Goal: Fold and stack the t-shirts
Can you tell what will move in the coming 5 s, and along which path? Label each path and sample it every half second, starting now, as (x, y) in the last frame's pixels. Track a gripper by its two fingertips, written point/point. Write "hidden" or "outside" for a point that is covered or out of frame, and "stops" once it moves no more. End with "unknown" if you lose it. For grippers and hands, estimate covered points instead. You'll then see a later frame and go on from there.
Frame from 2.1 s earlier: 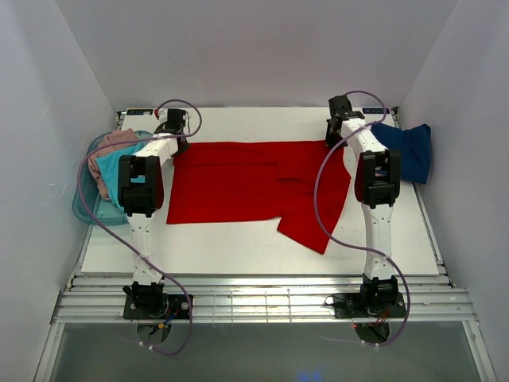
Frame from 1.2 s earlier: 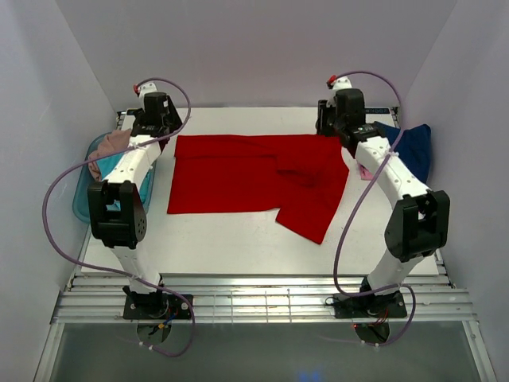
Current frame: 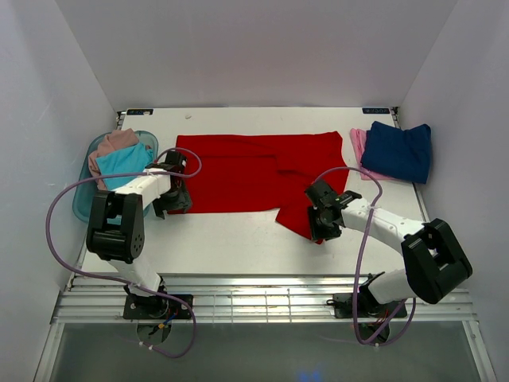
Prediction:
red t-shirt: (261, 177) (261, 177) (261, 177) (261, 177) (259, 178) (258, 174) (258, 166) (258, 161) stops
robot's left gripper: (164, 217)/(182, 212) (163, 214)/(181, 208) (164, 212)/(181, 206) (167, 212)/(180, 207) (171, 210)/(174, 209) (174, 205)/(174, 205) (176, 178)/(176, 178) (178, 162)/(178, 162) (179, 157)/(179, 157) (176, 156)/(176, 156) (177, 161)/(177, 161)
robot's right gripper: (315, 239)/(325, 238) (313, 243)/(323, 241) (317, 240)/(317, 240) (317, 240)/(317, 240) (318, 240)/(318, 240) (317, 214)/(317, 214) (325, 177)/(325, 177) (321, 150)/(321, 150) (324, 137)/(324, 137) stops

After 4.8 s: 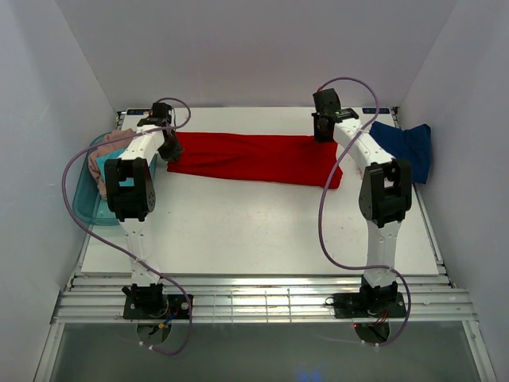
red t-shirt: (256, 158) (256, 158) (255, 157) (253, 155) (253, 155) (253, 155) (253, 155) (253, 155) (254, 158) (260, 164) (262, 167)
robot's left gripper: (177, 160)/(177, 160) (177, 160)/(177, 160) (174, 161)/(174, 161) (173, 147)/(173, 147) (168, 152)/(182, 144) (168, 132)/(175, 128) (245, 152)/(245, 152) (240, 156)/(240, 156) (240, 162)/(240, 162) (251, 173)/(251, 173) (237, 175)/(237, 175)
robot's right gripper: (324, 141)/(324, 141) (327, 140)/(327, 140) (331, 140)/(331, 140) (328, 145)/(328, 145) (322, 143)/(328, 143) (324, 135)/(330, 135) (304, 149)/(304, 149) (295, 159)/(295, 159) (289, 147)/(289, 147) (286, 146)/(286, 146) (283, 145)/(283, 145)

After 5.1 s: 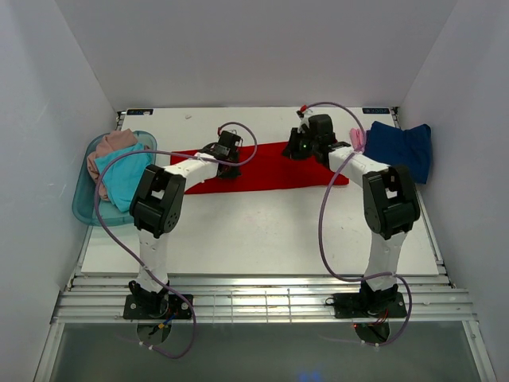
red t-shirt: (262, 167) (262, 167) (262, 167) (262, 167) (262, 167) (261, 167) (259, 165) (255, 164) (258, 173) (264, 183) (266, 183)
robot's left gripper: (234, 176)/(234, 176) (227, 178)/(227, 178) (199, 173)/(199, 173) (182, 149)/(182, 149) (183, 160)/(183, 160) (187, 177)/(187, 177) (186, 185)/(186, 185) (201, 201)/(201, 201) (232, 230)/(232, 230) (272, 236)/(272, 236) (279, 239)/(279, 239)
robot's right gripper: (283, 153)/(283, 153) (286, 174)/(286, 174) (285, 174)/(285, 174) (285, 174)/(285, 174) (295, 167)/(296, 167) (316, 172)/(316, 172) (324, 173)/(324, 173) (314, 146)/(314, 146) (304, 139)/(304, 139) (301, 138)/(302, 138) (306, 135)/(308, 135)

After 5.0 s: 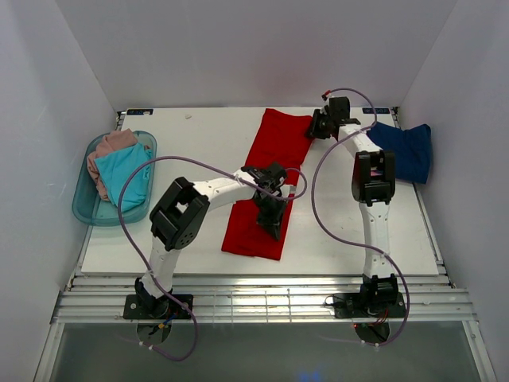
robot's left gripper: (279, 239)/(279, 239) (279, 147)/(279, 147) (272, 148)/(272, 148) (279, 140)/(279, 140) (271, 144)/(271, 144) (260, 139)/(260, 139) (244, 135)/(258, 134) (217, 198)/(235, 196) (214, 234)/(235, 230) (215, 246)/(237, 241) (218, 237)/(237, 233)
robot's right gripper: (306, 135)/(308, 135) (316, 90)/(319, 90) (298, 136)/(298, 136) (300, 172)/(300, 172) (300, 177)/(300, 177) (301, 182)/(301, 182) (291, 197)/(297, 196) (283, 237)/(292, 234) (272, 238)/(282, 236) (280, 240)/(289, 238) (278, 238)/(287, 236)

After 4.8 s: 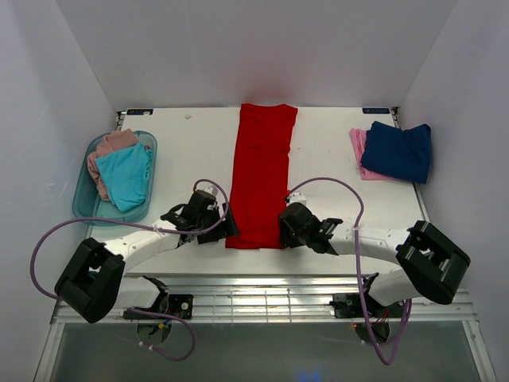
red t-shirt: (261, 176) (261, 176) (261, 176) (261, 178) (262, 175) (263, 168) (263, 161) (265, 154) (266, 151) stops
robot's left gripper: (218, 239)/(239, 233) (219, 238)/(235, 234) (225, 242)/(238, 240) (232, 245)/(232, 245) (237, 233)/(237, 233) (249, 203)/(249, 203) (248, 177)/(248, 177) (249, 162)/(249, 162) (250, 157)/(250, 157) (230, 149)/(249, 145) (258, 156)/(258, 156)
robot's right gripper: (280, 239)/(289, 237) (276, 237)/(284, 235) (274, 242)/(282, 240) (275, 244)/(275, 244) (283, 244)/(283, 244) (287, 212)/(287, 212) (284, 184)/(284, 184) (285, 164)/(285, 164) (286, 153)/(286, 153) (290, 140)/(301, 137) (285, 137)/(285, 137)

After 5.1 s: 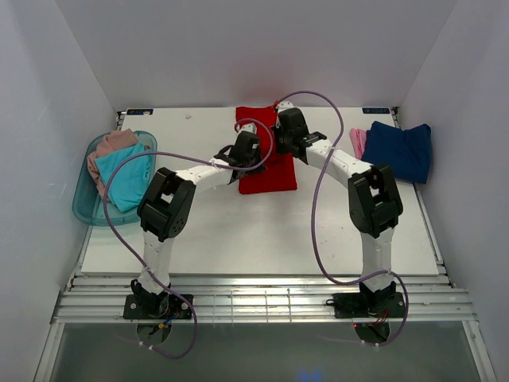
red t-shirt: (266, 150) (266, 150) (266, 152) (263, 157) (258, 161) (255, 167) stops
robot's left gripper: (263, 166)/(263, 166) (265, 178)/(265, 178) (266, 180)/(266, 180) (265, 193)/(265, 193) (262, 201)/(262, 201) (254, 204)/(254, 204) (224, 179)/(246, 178) (225, 213)/(245, 210) (228, 213)/(247, 210) (226, 211)/(242, 209) (229, 209)/(238, 208)
robot's right gripper: (278, 146)/(278, 146) (269, 161)/(269, 161) (271, 173)/(271, 173) (268, 169)/(268, 169) (263, 157)/(263, 157) (275, 146)/(279, 145) (283, 186)/(297, 182) (280, 203)/(294, 200) (274, 206)/(287, 204) stops

